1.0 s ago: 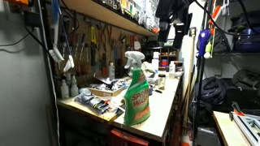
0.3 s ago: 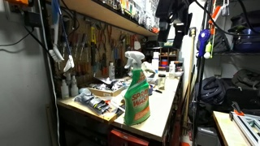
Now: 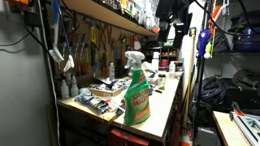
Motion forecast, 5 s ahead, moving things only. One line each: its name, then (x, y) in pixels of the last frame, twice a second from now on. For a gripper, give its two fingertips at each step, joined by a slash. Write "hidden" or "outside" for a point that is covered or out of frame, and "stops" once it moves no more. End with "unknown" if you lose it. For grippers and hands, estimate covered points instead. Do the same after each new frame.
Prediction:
gripper: (175, 49)/(162, 43) (175, 49)/(162, 43) (174, 49)/(162, 43) (192, 63)/(180, 63) (193, 73)/(177, 74) (169, 69)/(154, 67) (160, 66)/(147, 65) (163, 72)/(151, 74) (155, 79)/(145, 81) (150, 82)/(142, 83) (149, 83)/(143, 85)

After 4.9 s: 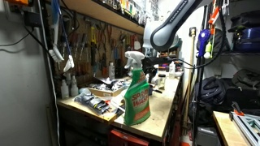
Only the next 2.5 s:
gripper: (149, 83)/(143, 84) (148, 85)/(144, 86) (142, 72)/(138, 72) (141, 66)/(137, 66) (140, 74)/(136, 74) (142, 76)/(136, 76)

